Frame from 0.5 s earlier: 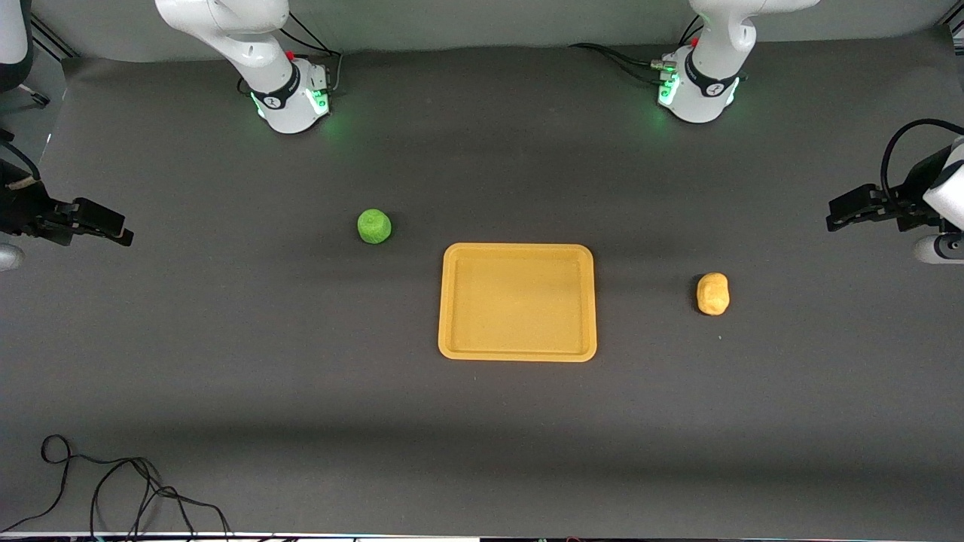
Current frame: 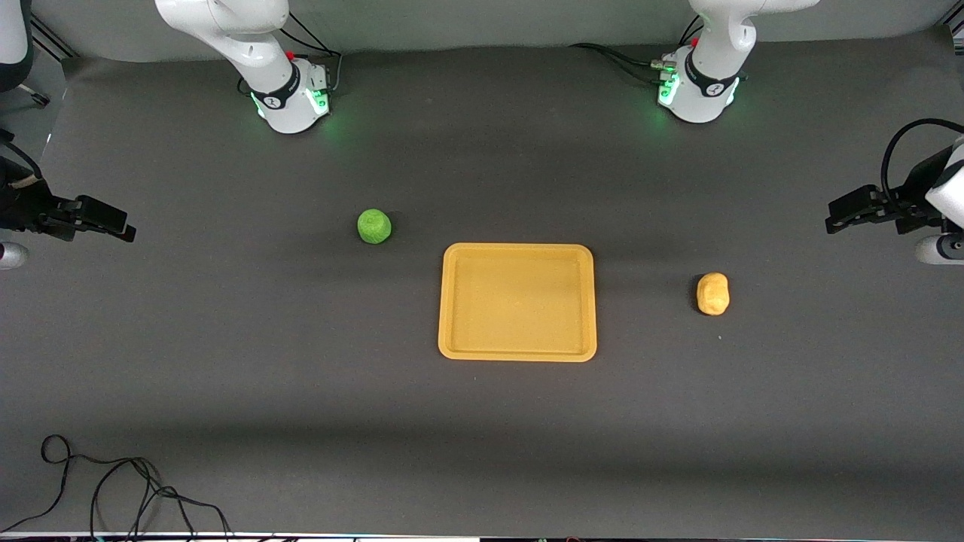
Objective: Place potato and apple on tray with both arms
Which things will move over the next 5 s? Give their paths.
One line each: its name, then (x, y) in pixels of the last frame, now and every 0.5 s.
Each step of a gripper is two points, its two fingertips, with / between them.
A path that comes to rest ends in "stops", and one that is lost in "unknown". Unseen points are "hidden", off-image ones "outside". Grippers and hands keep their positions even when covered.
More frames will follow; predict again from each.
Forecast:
yellow potato: (712, 294) (712, 294) (712, 294) (712, 294) (712, 294) (675, 310) (584, 300) (571, 302) stops
robot's left gripper: (831, 228)/(895, 228) (779, 264)/(833, 264) (728, 289)/(772, 289) (700, 292)/(737, 291) (699, 289)/(725, 289) (676, 310)/(699, 307) (571, 294)/(594, 290) (555, 298)/(577, 294) (546, 297)/(582, 291) (593, 318)/(636, 307) (728, 279)/(781, 269)
robot's right gripper: (76, 235)/(131, 236) (73, 235)/(129, 236) (73, 235)/(130, 236) (74, 235)/(130, 236) (74, 235)/(130, 236) (87, 232)/(143, 232) (225, 180)/(278, 183) (295, 156)/(344, 158) (328, 188)/(369, 188) (351, 210)/(388, 212) (355, 222)/(391, 224)

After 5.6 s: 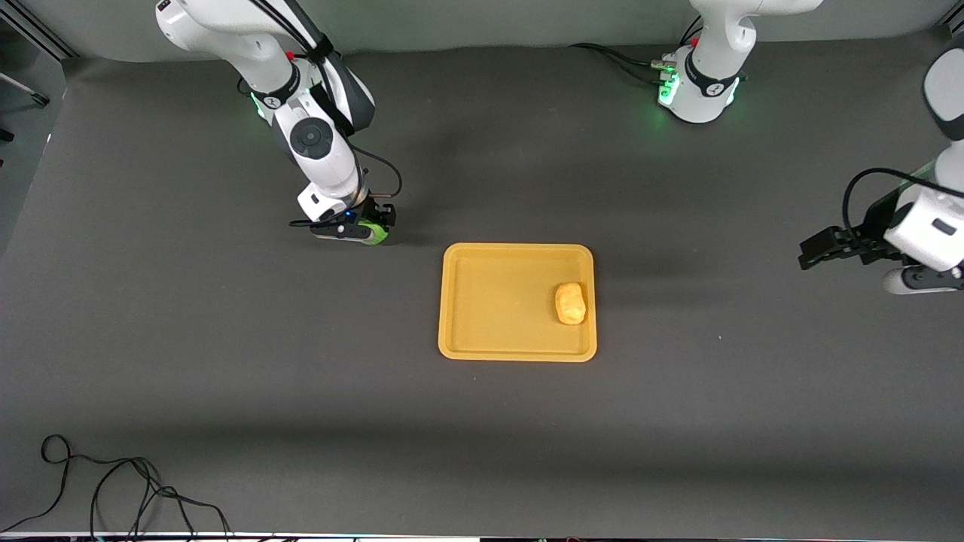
green apple: (371, 227) (353, 196) (417, 235) (483, 276) (512, 296) (511, 301) stops
robot's left gripper: (805, 264)/(860, 259) (837, 255)/(900, 251) (837, 254)/(899, 250) (835, 252)/(897, 247) (832, 253)/(893, 248) stops
robot's right gripper: (358, 226)/(385, 228) (335, 192)/(369, 195) (427, 210)/(464, 217) (493, 272)/(525, 281) (502, 293)/(530, 301) (502, 295)/(529, 302) (494, 298)/(526, 308) (474, 266)/(519, 282) (346, 214)/(403, 227) (141, 226)/(201, 228) (73, 237)/(130, 237)

